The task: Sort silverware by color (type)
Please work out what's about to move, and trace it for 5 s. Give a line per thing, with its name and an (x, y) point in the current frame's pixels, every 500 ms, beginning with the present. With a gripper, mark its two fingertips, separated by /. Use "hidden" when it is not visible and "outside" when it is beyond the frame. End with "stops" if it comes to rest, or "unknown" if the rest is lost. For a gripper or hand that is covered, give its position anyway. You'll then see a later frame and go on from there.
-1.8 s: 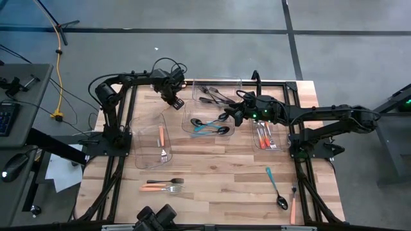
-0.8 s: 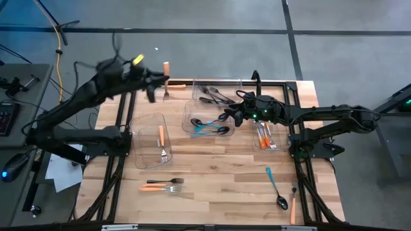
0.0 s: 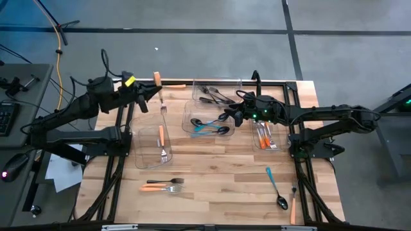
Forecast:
orange-handled fork: (161, 92) (152, 116) (148, 137) (148, 144) (148, 147) stops
robot's left gripper: (161, 85)/(161, 86) (149, 119)/(149, 119) (148, 130)/(149, 130) (149, 135)/(150, 135) (146, 138)/(150, 137) (151, 121)/(156, 121) (174, 98)/(176, 102) (201, 100)/(201, 106) stops
robot's right gripper: (225, 110)/(229, 106) (225, 110)/(229, 106) (225, 110)/(229, 106) (225, 111)/(229, 107) (225, 111)/(229, 107) (225, 110)/(228, 106) (223, 99)/(225, 95) (223, 107)/(223, 101) (223, 112)/(222, 104) (222, 113)/(222, 105) (226, 146)/(224, 141)

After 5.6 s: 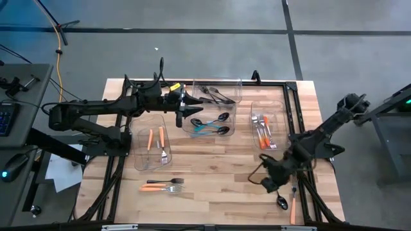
blue-handled spoon: (277, 189) (277, 189) (277, 189) (276, 191) (277, 192) (248, 171) (222, 132) (216, 117) (213, 115) stops
robot's left gripper: (203, 103)/(203, 108) (203, 103)/(203, 108) (203, 103)/(203, 108) (203, 103)/(203, 108) (203, 102)/(203, 107) (202, 97)/(202, 101) (202, 94)/(201, 99) (198, 98)/(197, 103) (191, 104)/(191, 110) stops
robot's right gripper: (269, 192)/(274, 188) (273, 191)/(280, 188) (274, 193)/(281, 190) (278, 193)/(278, 193) (278, 195)/(278, 195) (250, 175)/(250, 175) (219, 133)/(219, 133) (212, 117)/(212, 117) (211, 112)/(211, 112) stops

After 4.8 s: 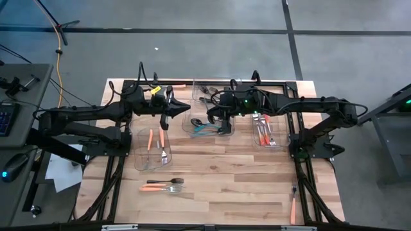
robot's left gripper: (191, 107)/(191, 107) (191, 106)/(191, 106) (183, 99)/(183, 99) (182, 98)/(182, 98) (183, 98)/(183, 98) (183, 98)/(183, 98) (183, 99)/(183, 99) (184, 99)/(184, 99) (184, 99)/(184, 99) (184, 99)/(184, 99) (186, 100)/(185, 103)
robot's right gripper: (208, 113)/(208, 113) (208, 110)/(208, 110) (208, 113)/(208, 113) (212, 121)/(212, 121) (211, 122)/(211, 121) (211, 125)/(212, 119) (221, 126)/(222, 120) (222, 117)/(222, 110) (222, 113)/(222, 111) stops

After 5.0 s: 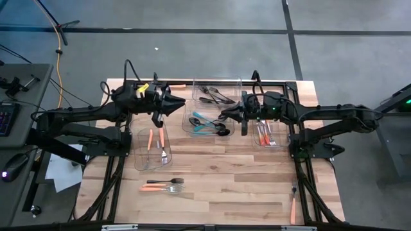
robot's left gripper: (186, 100)/(185, 103) (186, 96)/(186, 104) (187, 98)/(187, 106) (167, 148)/(164, 156) (160, 188)/(157, 197) (162, 186)/(161, 195) (162, 184)/(161, 193) (164, 194)/(164, 204) (165, 188)/(164, 197) (163, 189)/(163, 197) (164, 195)/(164, 199)

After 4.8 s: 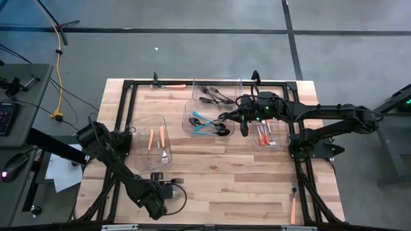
orange-handled fork: (160, 192) (161, 194) (160, 198) (180, 153) (193, 121) (191, 118) (188, 120) (169, 130) (159, 141) stops
robot's left gripper: (163, 193)/(163, 200) (165, 198)/(165, 199) (165, 201)/(165, 201) (185, 151)/(185, 151) (194, 117)/(195, 117) (194, 115)/(194, 116) (193, 118)/(193, 118) (165, 132)/(164, 133) (152, 146)/(151, 147) (153, 148)/(152, 149) (155, 148)/(153, 150)

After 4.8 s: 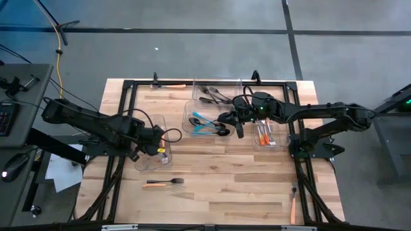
robot's left gripper: (154, 148)/(153, 149) (155, 147)/(153, 150) (156, 146)/(153, 150) (157, 145)/(152, 152) (159, 143)/(154, 150) (176, 118)/(175, 128) (179, 115)/(179, 125) (173, 106)/(174, 114) stops
robot's right gripper: (218, 120)/(218, 120) (218, 120)/(218, 120) (218, 120)/(218, 120) (218, 120)/(218, 120) (218, 120)/(218, 120) (218, 120)/(218, 120) (218, 121)/(218, 121) (218, 123)/(218, 123) (218, 123)/(218, 123) (218, 123)/(218, 123) (227, 147)/(227, 147)

